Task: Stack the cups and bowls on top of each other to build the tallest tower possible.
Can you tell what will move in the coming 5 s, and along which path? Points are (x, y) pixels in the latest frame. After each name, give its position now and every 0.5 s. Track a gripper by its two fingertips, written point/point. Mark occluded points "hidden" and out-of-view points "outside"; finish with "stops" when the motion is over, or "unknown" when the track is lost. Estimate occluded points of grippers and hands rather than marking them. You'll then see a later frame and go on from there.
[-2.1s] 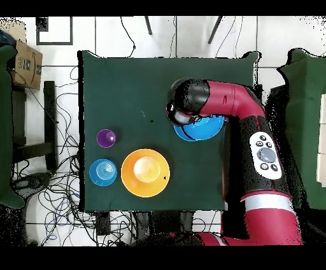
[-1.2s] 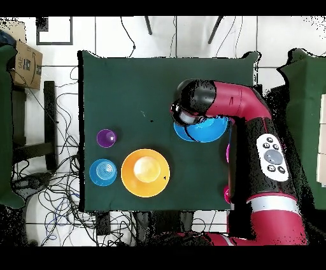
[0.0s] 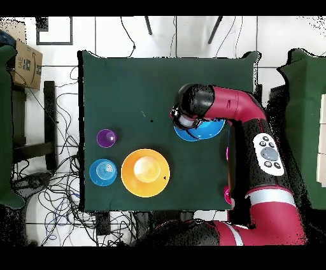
gripper: (181, 118)/(190, 123) (181, 119)/(190, 124) (183, 116)/(193, 121) (185, 113)/(195, 118) (180, 106)/(190, 111) (164, 92)/(176, 96) (159, 78)/(171, 83) (158, 71)/(170, 76) (159, 73)/(170, 78) (160, 79)/(171, 84) (163, 82)/(174, 87)

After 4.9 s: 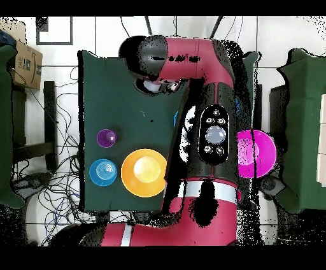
gripper: (163, 82)/(174, 87) (165, 84)/(176, 88) (164, 84)/(175, 89) (160, 83)/(171, 88) (135, 77)/(146, 82) (116, 74)/(126, 80) (118, 74)/(129, 80) (121, 67)/(132, 74) (120, 62)/(132, 70) (124, 76)/(135, 84) (126, 87)/(136, 94)

